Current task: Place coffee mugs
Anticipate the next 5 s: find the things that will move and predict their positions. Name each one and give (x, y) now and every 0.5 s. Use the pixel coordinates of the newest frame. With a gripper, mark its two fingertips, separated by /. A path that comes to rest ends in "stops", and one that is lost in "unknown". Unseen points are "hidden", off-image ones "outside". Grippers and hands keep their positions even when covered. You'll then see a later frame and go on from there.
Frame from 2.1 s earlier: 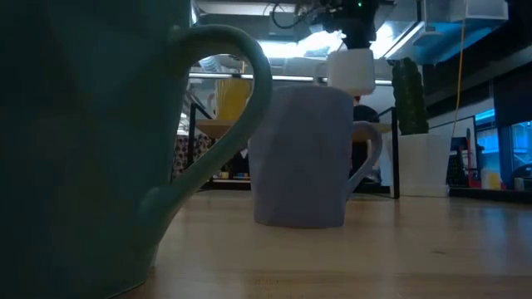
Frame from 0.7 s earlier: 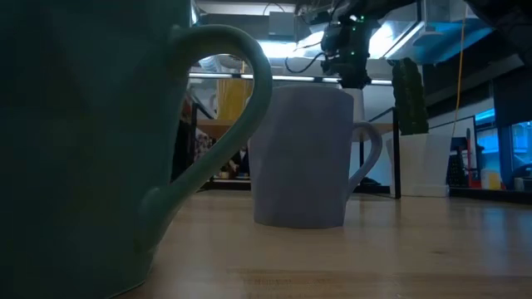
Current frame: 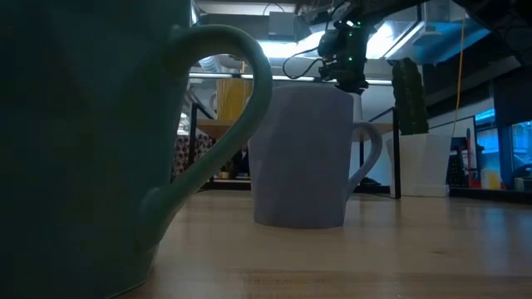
white mug with large blue flowers: hidden hidden hidden hidden hidden hidden hidden (179, 150) (182, 153) (186, 159) (186, 159)
robot's left gripper: outside outside outside outside (3, 105)/outside (14, 120)/(14, 120) (150, 141)/(150, 141) (184, 139)/(184, 139) (185, 145)/(185, 145) (198, 130)/(196, 125) (174, 68)/(172, 61)
robot's right gripper: (345, 113)/(347, 113) (336, 77)/(340, 78) (341, 55)/(343, 56) (336, 47)/(336, 49) (335, 46)/(334, 47) (335, 42)/(332, 44) (328, 24)/(324, 27) outside/(322, 3) outside/(322, 0) (318, 10)/(310, 16) (257, 58)/(251, 61)

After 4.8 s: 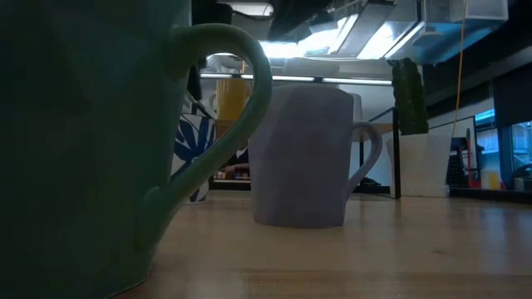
white mug with large blue flowers: (186, 159) (186, 159) (186, 159) (188, 159) (191, 157) (195, 154) (210, 139) (235, 98) (253, 79) (263, 87) (261, 88)
robot's left gripper: (201, 101)/(199, 94) (149, 14)/(154, 3) outside outside outside stops
robot's right gripper: (282, 33)/(273, 39) (234, 81)/(235, 82) (209, 105)/(214, 104) (205, 125)/(211, 123) (212, 134)/(216, 133) (218, 136)/(219, 136) (227, 124)/(227, 124) (242, 79)/(242, 79) (256, 49)/(256, 49) (268, 74)/(268, 74) (265, 73)/(265, 73)

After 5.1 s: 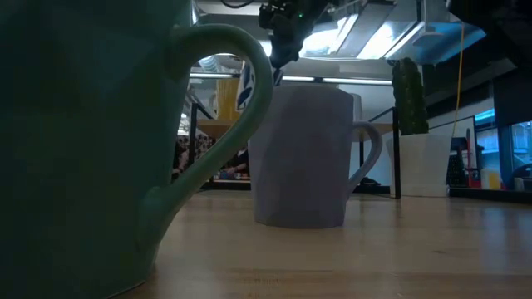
white mug with large blue flowers: (260, 87) (256, 90) (252, 93) (251, 96) (251, 96) (235, 95) (230, 95) stops
lavender faceted mug: (305, 156) (305, 156) (305, 156) (305, 156) (305, 156) (305, 156) (305, 156) (305, 156) (305, 156) (305, 156) (336, 154)
robot's left gripper: outside outside outside (139, 0)/outside (140, 0)/outside (139, 1)/outside (136, 2)/outside (134, 0)/outside stops
robot's right gripper: (265, 73)/(265, 73) (263, 79)/(263, 79) (258, 75)/(260, 77) (274, 65)/(276, 66) (277, 93)/(277, 93) (255, 92)/(255, 92) (248, 82)/(248, 82) (308, 51)/(308, 51) (353, 74)/(338, 80) (314, 105)/(296, 113) (308, 142)/(307, 143)

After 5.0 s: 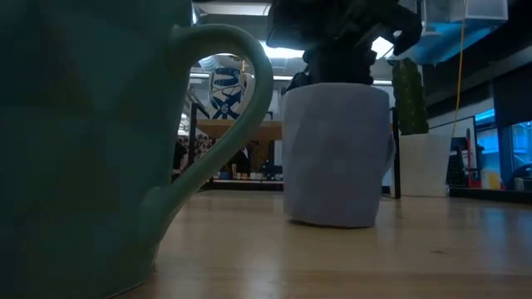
lavender faceted mug: (336, 154) (297, 96) (295, 82) (293, 92) (290, 95) (283, 95) stops
robot's right gripper: (308, 142)/(307, 143) (284, 88)/(284, 88) (299, 73)/(299, 73) (290, 87)/(290, 87) (287, 86)/(287, 87) (285, 85)/(286, 86) (283, 73)/(285, 74) (320, 83)/(320, 82) (313, 98)/(313, 98) (302, 98)/(302, 98) (302, 94)/(302, 94)

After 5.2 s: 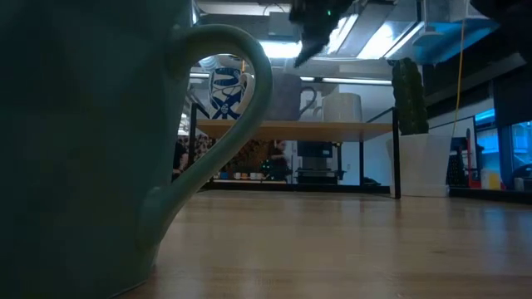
green faceted mug: (79, 133) (79, 133) (103, 126) (126, 118) (150, 111) (263, 91) (362, 68) (357, 82) (360, 96) (358, 97) (355, 98)
robot's right gripper: (295, 68)/(295, 68) outside outside (148, 52)/(153, 70) (197, 120)/(197, 125) (282, 68)/(282, 69) (350, 70)/(350, 70) (349, 78)/(349, 78) (350, 93)/(350, 93) (349, 95)/(348, 95) (343, 92)/(340, 92)

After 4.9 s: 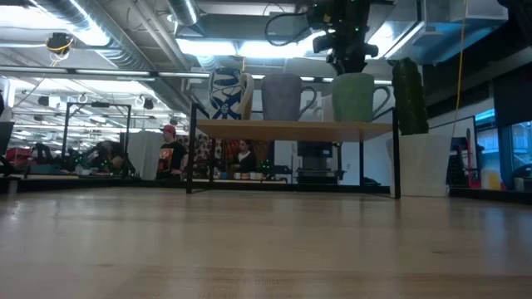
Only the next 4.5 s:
robot's left gripper: outside outside outside outside outside (133, 25)/(123, 5) (131, 36)/(121, 16) (133, 43)/(125, 25) (132, 53)/(125, 35) (129, 58)/(115, 39)
robot's right gripper: (344, 95)/(341, 95) (339, 60)/(336, 61) outside outside outside/(446, 1) (425, 30)/(420, 34) (428, 36)/(420, 41) (423, 60)/(417, 62) (428, 70)/(420, 70) (429, 69)/(421, 70)

